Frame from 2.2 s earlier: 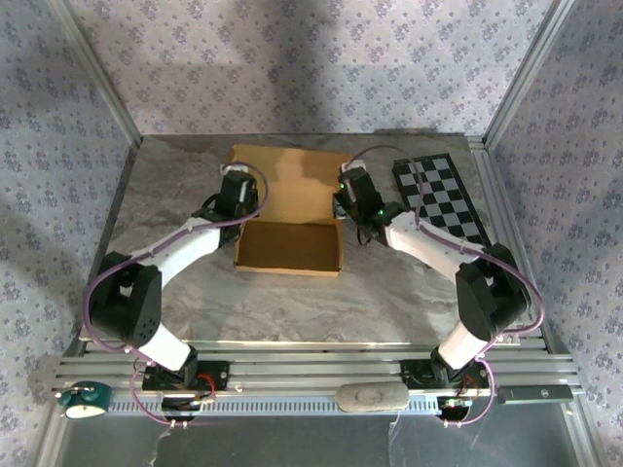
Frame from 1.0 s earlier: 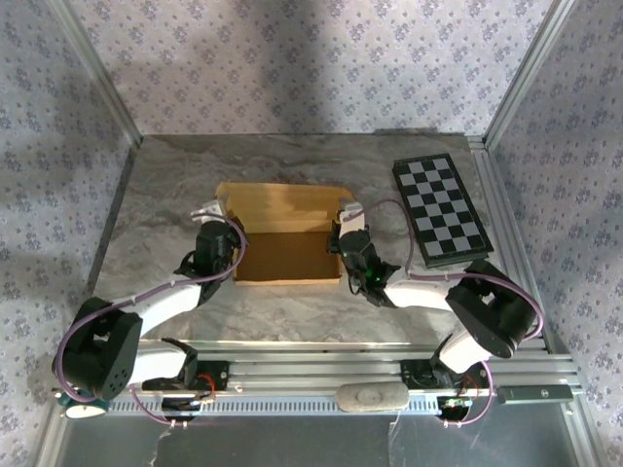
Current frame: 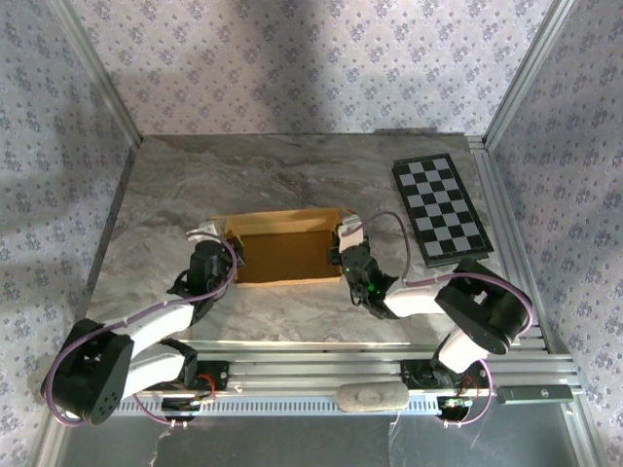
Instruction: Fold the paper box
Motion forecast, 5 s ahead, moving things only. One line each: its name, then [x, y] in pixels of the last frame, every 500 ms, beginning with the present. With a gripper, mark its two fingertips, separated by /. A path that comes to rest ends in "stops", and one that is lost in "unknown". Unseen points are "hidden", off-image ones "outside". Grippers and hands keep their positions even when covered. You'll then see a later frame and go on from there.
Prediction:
brown cardboard box: [287, 248] [285, 251] [284, 249] [283, 249] [283, 249] [282, 248] [281, 246] [287, 238] [292, 235] [295, 234] [297, 234]
robot's left gripper: [233, 239]/[236, 239] [234, 250]/[235, 250] [235, 251]/[235, 251] [235, 251]/[235, 251] [234, 251]/[234, 251] [234, 252]/[234, 252] [230, 252]/[235, 250] [214, 261]/[228, 254] [215, 257]/[233, 245] [228, 252]/[244, 241] [233, 262]/[247, 252]
robot's right gripper: [338, 228]/[338, 228] [336, 235]/[336, 235] [331, 242]/[346, 239] [334, 241]/[350, 243] [310, 208]/[320, 225] [301, 204]/[306, 221] [303, 218]/[303, 219] [312, 227]/[312, 228] [319, 232]/[319, 232] [324, 241]/[324, 241] [325, 245]/[326, 246]

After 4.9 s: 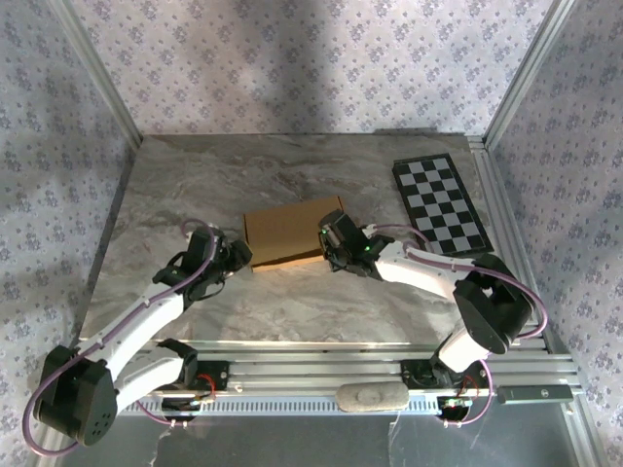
robot's left gripper: [232, 261]/[246, 251] [234, 265]/[248, 256] [231, 259]/[247, 257] [233, 270]/[255, 275] [235, 245]/[260, 249] [231, 265]/[258, 270] [234, 259]/[257, 257] [238, 267]/[261, 265] [229, 261]/[253, 258] [239, 250]/[254, 249] [239, 251]/[252, 250]
robot's right gripper: [324, 243]/[325, 244] [329, 243]/[336, 261] [352, 231]/[375, 237] [362, 260]/[381, 242] [356, 247]/[374, 232] [361, 243]/[381, 236] [348, 228]/[366, 230] [346, 241]/[362, 242] [346, 249]/[361, 250] [348, 229]/[361, 231] [347, 237]/[360, 238]

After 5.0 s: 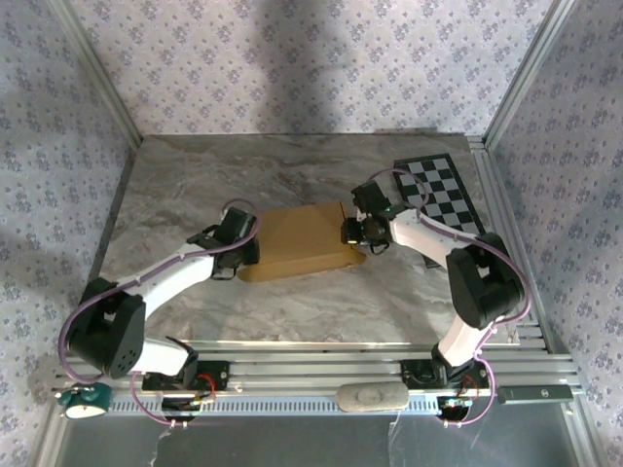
brown cardboard box: [300, 241] [301, 241] [301, 240] [301, 240] [297, 239] [287, 235] stops
robot's left gripper: [240, 251]/[252, 250] [226, 254]/[242, 249] [271, 274]/[288, 287] [301, 266]/[309, 284] [303, 263]/[304, 266] [296, 262]/[296, 262] [290, 261]/[290, 261] [289, 262]/[289, 262] [289, 262]/[289, 262] [289, 262]/[289, 262] [286, 258]/[289, 262]
robot's right gripper: [347, 237]/[360, 238] [355, 236]/[369, 239] [368, 234]/[382, 237] [373, 231]/[387, 235] [372, 232]/[386, 236] [370, 232]/[385, 236] [353, 225]/[373, 235] [330, 218]/[350, 231] [318, 220]/[333, 234] [320, 219]/[329, 231] [322, 219]/[328, 229]

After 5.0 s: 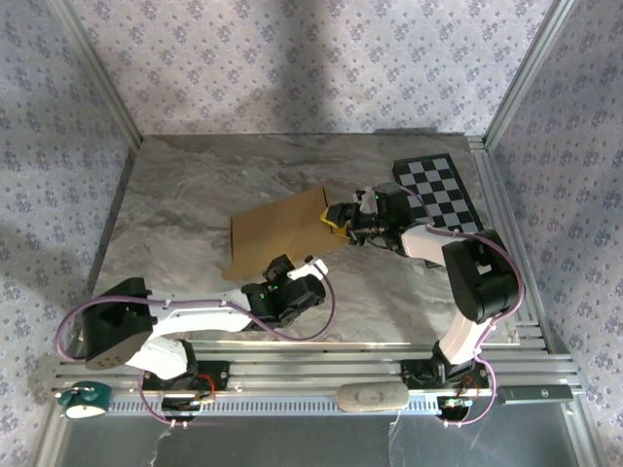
brown cardboard box: [284, 233] [293, 211] [296, 212] [299, 212] [299, 215] [299, 217] [298, 220] [293, 225] [285, 230] [276, 234] [274, 234]
robot's left gripper: [286, 258]/[290, 262] [228, 225]/[268, 230] [177, 214]/[200, 189] [214, 226]/[223, 195] [234, 238]/[238, 205] [250, 241]/[249, 207] [252, 232]/[250, 213] [242, 242]/[240, 225] [227, 250]/[226, 233] stops
robot's right gripper: [322, 219]/[328, 229] [332, 205]/[336, 220] [342, 198]/[343, 216] [345, 204]/[347, 222] [345, 206]/[347, 224] [346, 209]/[347, 226] [346, 209]/[347, 229] [356, 196]/[364, 222] [360, 203]/[375, 204] [345, 233]/[357, 214] [337, 226]/[343, 214]

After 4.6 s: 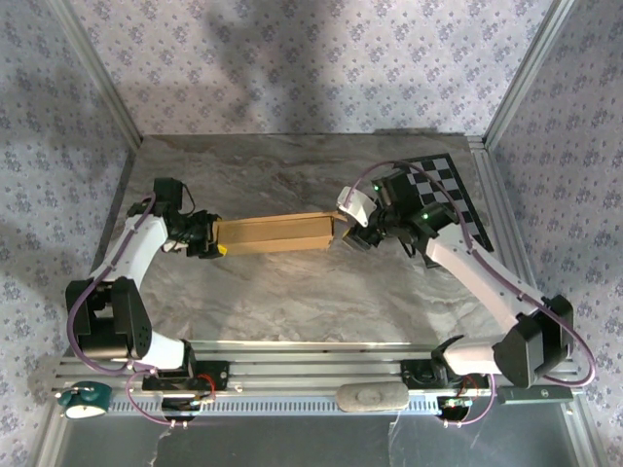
robot's left gripper: [224, 249]/[224, 233] [224, 249]/[224, 232] [224, 248]/[224, 231] [193, 251]/[195, 215] [165, 234]/[171, 212] [220, 227]/[220, 227] [249, 252]/[249, 252] [177, 206]/[196, 202] [195, 218]/[216, 220] [201, 221]/[215, 223] [211, 224]/[214, 224]
robot's right gripper: [346, 235]/[357, 216] [337, 224]/[341, 214] [335, 218]/[335, 218] [337, 217]/[337, 217] [335, 213]/[335, 213] [332, 207]/[332, 207] stops

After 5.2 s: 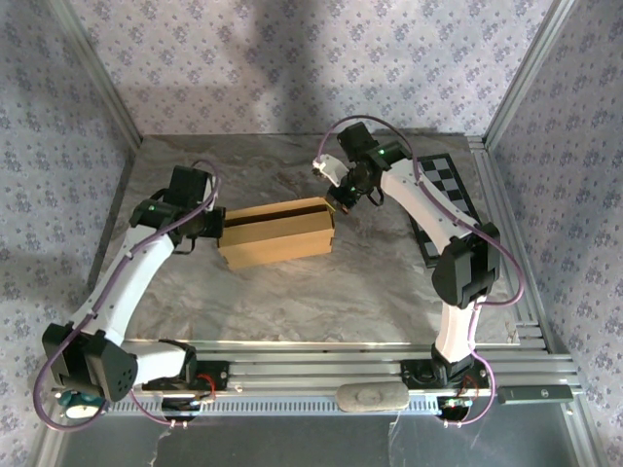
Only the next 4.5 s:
brown cardboard box: [276, 233] [274, 233] [273, 233] [273, 232] [269, 239] [266, 242] [262, 243] [261, 238] [261, 227] [261, 216]
robot's left gripper: [214, 222]/[215, 222] [216, 220]/[216, 220] [214, 219]/[214, 219] [215, 217]/[215, 217] [203, 222]/[221, 218] [269, 278]/[273, 279] [266, 258]/[273, 258] [272, 253]/[278, 252] [269, 251]/[277, 250] [265, 245]/[278, 242]
robot's right gripper: [331, 204]/[331, 204] [329, 202]/[329, 202] [326, 203]/[326, 203] [325, 202]/[325, 202] [318, 204]/[318, 204] [316, 203]/[316, 203] [319, 213]/[319, 213] [317, 212]/[317, 212] [313, 218]/[313, 218] [311, 223]/[311, 223]

